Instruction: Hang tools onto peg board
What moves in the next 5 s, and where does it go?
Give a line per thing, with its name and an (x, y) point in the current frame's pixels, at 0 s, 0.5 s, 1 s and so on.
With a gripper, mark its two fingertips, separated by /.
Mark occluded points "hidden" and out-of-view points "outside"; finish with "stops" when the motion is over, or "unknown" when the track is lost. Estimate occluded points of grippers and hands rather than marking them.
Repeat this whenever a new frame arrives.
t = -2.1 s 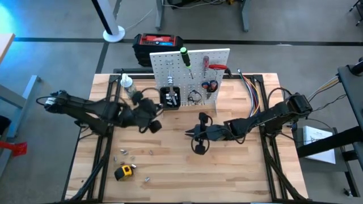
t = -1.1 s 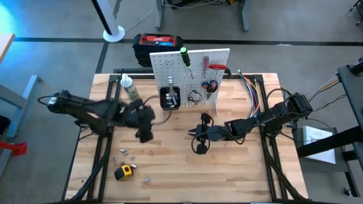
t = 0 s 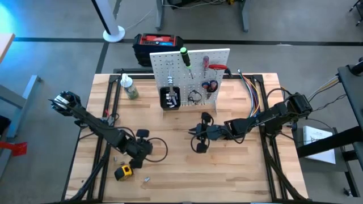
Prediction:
small metal socket: (151, 152) hidden hidden hidden hidden (171, 100) stops
robot's left gripper: (150, 148)/(149, 153) (152, 150)/(150, 154) (152, 151)/(151, 154) (156, 149)/(156, 150) (166, 113)/(167, 114) (169, 99)/(170, 100) (168, 96)/(172, 102) (163, 103)/(167, 111) (141, 135)/(145, 142) (125, 150)/(129, 154) (120, 150)/(125, 156)

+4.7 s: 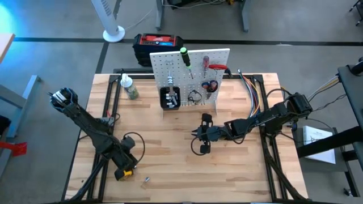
small metal socket: (171, 100) (171, 100) (171, 100) (171, 100) (171, 100) (171, 100) (171, 100) (171, 100) (171, 100) (171, 100) (163, 102)
robot's left gripper: (126, 154)/(130, 159) (120, 150)/(125, 156) (122, 151)/(125, 155) (126, 153)/(126, 153) (134, 146)/(135, 150) (147, 132)/(147, 142) (148, 138)/(148, 139) (156, 133)/(157, 135) (164, 111)/(165, 112) (162, 94)/(166, 100) (146, 100)/(154, 109)

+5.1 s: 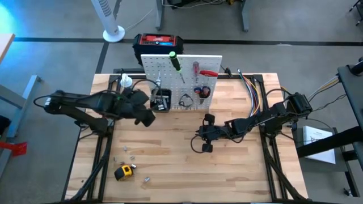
small metal socket: (125, 148) (125, 148) hidden hidden hidden hidden hidden hidden hidden (161, 101) (161, 101)
robot's left gripper: (145, 99)/(154, 108) (134, 121)/(141, 129) (122, 143)/(129, 146) (123, 147)/(130, 150) (127, 148)/(127, 148) (133, 133)/(133, 133) (143, 99)/(144, 99) (149, 90)/(151, 91) (158, 94)/(160, 97) (141, 102)/(146, 109) (136, 143)/(140, 151)
robot's right gripper: (195, 134)/(195, 132) (195, 134)/(196, 132) (195, 133)/(195, 132) (195, 133)/(195, 132) (195, 133)/(195, 132) (194, 133)/(194, 132) (193, 131)/(193, 130) (192, 127)/(192, 126) (193, 127)/(193, 126) (195, 128)/(195, 127) (196, 131)/(196, 130)

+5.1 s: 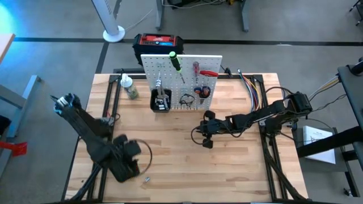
robot's left gripper: (135, 151)/(138, 159) (139, 167)/(140, 172) (132, 167)/(133, 171) (135, 164)/(135, 169) (137, 165)/(137, 167) (153, 141)/(153, 143) (151, 108)/(153, 110) (156, 100)/(160, 104) (149, 112)/(154, 121) (135, 139)/(139, 148) (132, 149)/(136, 157)

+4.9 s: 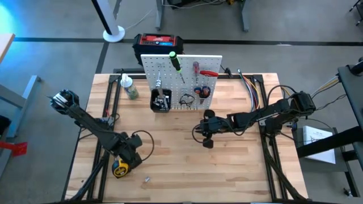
small metal socket: hidden hidden hidden hidden hidden (151, 106) (157, 105) (162, 104) stops
robot's left gripper: (133, 149)/(137, 156) (132, 151)/(135, 158) (128, 154)/(131, 158) (129, 158)/(130, 159) (149, 140)/(150, 140) (153, 106)/(153, 107) (156, 100)/(157, 101) (157, 104)/(163, 112) (153, 143)/(154, 154) (146, 179)/(150, 189) (142, 176)/(147, 184)

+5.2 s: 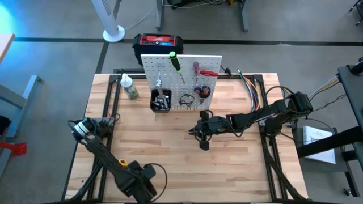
robot's left gripper: (144, 176)/(149, 184) (143, 173)/(147, 180) (145, 171)/(146, 173) (151, 160)/(153, 167) (162, 151)/(161, 158) (169, 152)/(169, 157) (168, 154)/(169, 160) (164, 152)/(164, 158) (164, 151)/(164, 156) (166, 154)/(166, 156) (163, 143)/(164, 144)

